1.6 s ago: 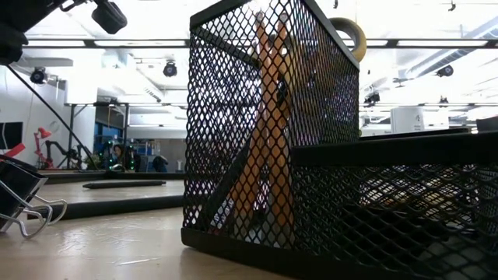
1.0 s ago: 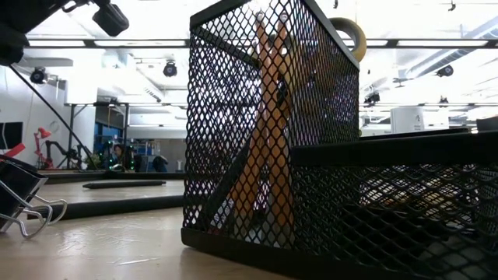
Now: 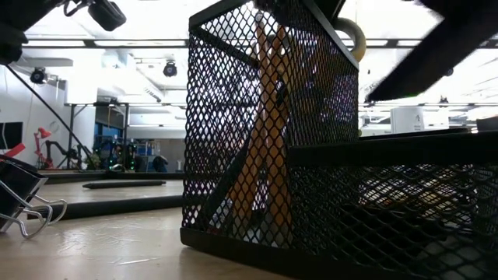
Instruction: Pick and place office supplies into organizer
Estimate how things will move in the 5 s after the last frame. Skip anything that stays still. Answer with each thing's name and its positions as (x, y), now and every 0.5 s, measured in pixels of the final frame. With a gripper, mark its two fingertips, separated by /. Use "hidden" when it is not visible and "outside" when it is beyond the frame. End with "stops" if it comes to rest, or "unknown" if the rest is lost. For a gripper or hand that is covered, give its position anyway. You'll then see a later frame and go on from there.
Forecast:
dark blue eraser: (426, 62) (421, 123) (416, 184) (412, 233) stops
robot's right gripper: outside (412, 29)/(452, 43) outside/(475, 5) outside (225, 13)/(250, 33) (220, 93)/(240, 106) (215, 156)/(235, 163) (213, 161)/(235, 167) (211, 167)/(233, 173) (212, 176)/(234, 181) (211, 181)/(233, 186)

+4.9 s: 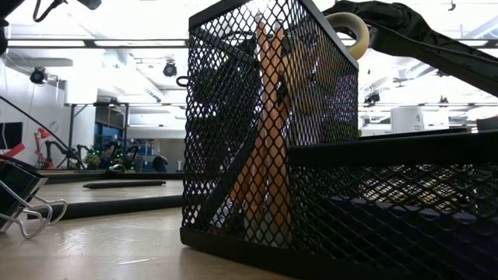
robot's right gripper: (210, 178)/(231, 184) (214, 185)/(232, 188) (219, 189)/(231, 189) (210, 173)/(220, 175) (205, 172)/(224, 177) (213, 185)/(235, 185) (212, 188)/(233, 187) (216, 193)/(234, 191) (216, 192)/(230, 191) (215, 187)/(225, 187) (215, 180)/(226, 181)

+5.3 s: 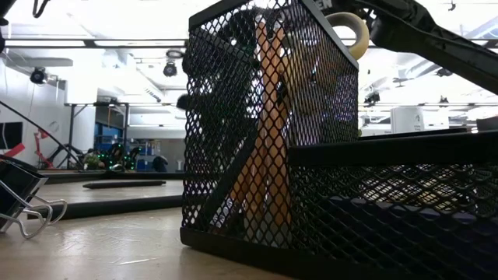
black binder clip: (218, 159) (228, 100) (238, 40) hidden hidden hidden (474, 72) (439, 109) (436, 138) (433, 167) (432, 173)
robot's right gripper: (210, 158)/(221, 160) (202, 108)/(214, 115) (217, 32)/(230, 45) outside outside outside (449, 80)/(457, 92) (436, 115)/(450, 122) (433, 101)/(448, 113) outside outside

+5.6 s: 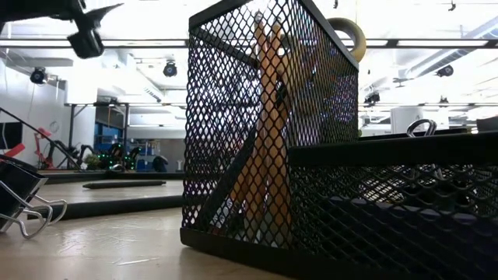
black pen: (124, 184) (124, 184) (124, 184) (124, 184) (124, 184) (124, 184) (124, 184) (125, 184) (127, 184) (129, 184) (160, 147)
robot's left gripper: (137, 6)/outside (139, 56)/(144, 36) (147, 87)/(156, 69) (114, 146)/(129, 142) (125, 170)/(138, 170) (127, 176)/(139, 178) (128, 182)/(140, 183) (119, 193)/(131, 193) (126, 191)/(132, 191) (136, 186)/(137, 186) (166, 150)/(167, 150)

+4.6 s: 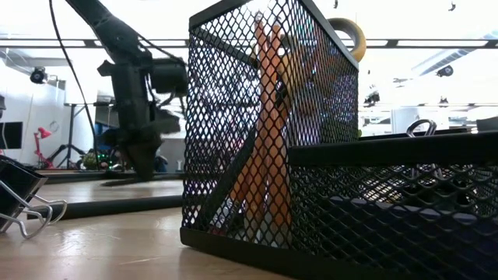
black pen: (140, 180) (165, 139) (204, 67) (219, 12) hidden hidden hidden hidden hidden hidden hidden
robot's left gripper: (145, 181)/(146, 181) (171, 139)/(172, 139) (198, 70)/(199, 69) (214, 6)/(214, 4) outside outside outside outside outside outside outside

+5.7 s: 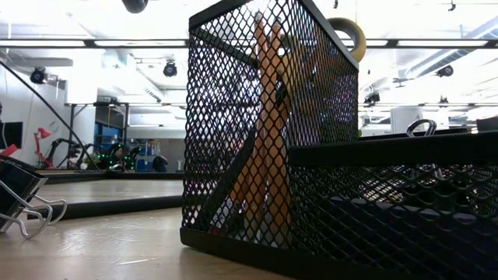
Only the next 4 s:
black pen: hidden (271, 12) (273, 70) (273, 114) (282, 134) (285, 138) stops
robot's left gripper: outside outside outside outside outside outside (143, 32)/outside (102, 107)/(52, 79) (88, 118)/(20, 88)
robot's right gripper: outside outside (248, 18)/(255, 24) (241, 13)/(265, 34) outside outside outside outside outside

